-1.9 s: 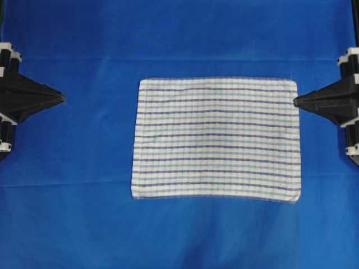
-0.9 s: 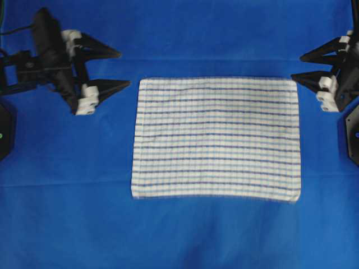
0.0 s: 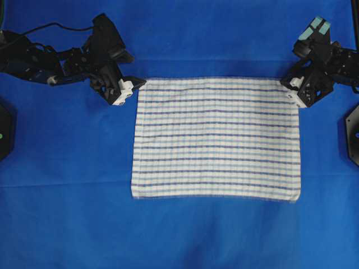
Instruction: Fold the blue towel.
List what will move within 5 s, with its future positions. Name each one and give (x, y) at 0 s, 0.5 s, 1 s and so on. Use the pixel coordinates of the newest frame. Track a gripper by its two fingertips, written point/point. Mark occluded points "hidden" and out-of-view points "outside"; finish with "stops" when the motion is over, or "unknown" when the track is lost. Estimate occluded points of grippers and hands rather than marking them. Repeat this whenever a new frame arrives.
blue-striped white towel: (217, 139) (217, 138) (217, 136) (218, 134) (218, 138) (217, 153) (216, 163) stops
robot's left gripper: (134, 57)/(147, 83) (142, 79)/(145, 84) (146, 80)/(147, 83) (147, 69)/(148, 72) (145, 86)/(146, 89) (134, 136)/(134, 140) (130, 183)/(129, 187) (131, 185)/(130, 189) (137, 155)/(135, 184) (141, 125)/(143, 153) (143, 124)/(146, 150)
robot's right gripper: (280, 87)/(296, 66) (285, 81)/(290, 74) (283, 79)/(288, 71) (287, 68)/(293, 60) (284, 85)/(289, 77) (288, 135)/(290, 125) (298, 173)/(298, 162) (295, 181)/(296, 171) (289, 186)/(290, 155) (286, 149)/(295, 120) (288, 148)/(298, 121)

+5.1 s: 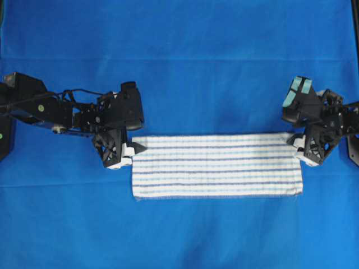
blue-striped white towel: (217, 166) (217, 164) (218, 157) (221, 131) (224, 123) (227, 115) (233, 110) (242, 109) (260, 112) (238, 117) (222, 117)
robot's left gripper: (143, 125)/(146, 149) (142, 138)/(143, 140) (146, 133)/(146, 136) (142, 128)/(142, 131) (146, 149)/(146, 152) (190, 187)/(189, 190) (235, 197)/(235, 200) (258, 198)/(257, 201) (279, 200)/(278, 204) (224, 193)/(224, 196) (209, 190)/(208, 194)
robot's right gripper: (288, 149)/(298, 121) (289, 140)/(292, 130) (288, 132)/(292, 121) (299, 119)/(303, 107) (292, 109)/(297, 98) (263, 56)/(270, 46) (226, 22)/(234, 12) (241, 21)/(248, 11) (264, 27)/(272, 17) (212, 33)/(219, 23) (206, 34)/(213, 24)

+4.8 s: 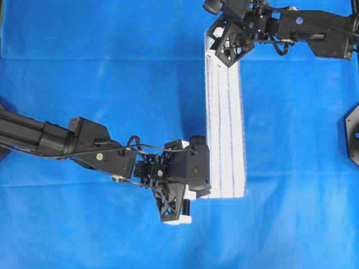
blue-striped white towel: (225, 117) (217, 117) (212, 118) (212, 118) (212, 118) (212, 118) (212, 118) (212, 117) (212, 113) (212, 107) (209, 94)
robot's left gripper: (211, 191)/(211, 194) (197, 175)/(196, 206) (170, 149)/(166, 184) (145, 92)/(146, 128) (143, 85)/(145, 119) (167, 40)/(179, 74) (177, 25)/(192, 53) (183, 27)/(195, 47) (191, 41)/(193, 44) (193, 24)/(194, 26) (194, 14)/(196, 17)
robot's right gripper: (206, 34)/(213, 24) (202, 41)/(220, 15) (223, 50)/(240, 22) (255, 95)/(263, 61) (260, 98)/(268, 65) (245, 57)/(262, 28) (229, 50)/(246, 26) (228, 53)/(243, 32) (230, 48)/(236, 40) (235, 36)/(242, 28) (237, 25)/(245, 17)

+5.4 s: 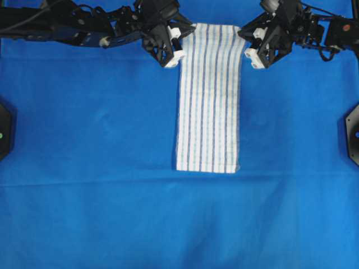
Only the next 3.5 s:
blue-striped white towel: (209, 99) (208, 121) (208, 131) (206, 132) stops
robot's left gripper: (195, 27)/(196, 30) (186, 87)/(186, 90) (182, 134)/(182, 137) (180, 138)/(180, 141) (180, 136)/(179, 144) (177, 118)/(175, 155) (144, 103)/(140, 145) (83, 92)/(78, 136)
robot's right gripper: (237, 37)/(244, 28) (238, 94)/(243, 83) (237, 137)/(240, 125) (234, 144)/(237, 132) (232, 153)/(239, 126) (234, 147)/(242, 115) (270, 123)/(278, 87) (312, 116)/(318, 79)

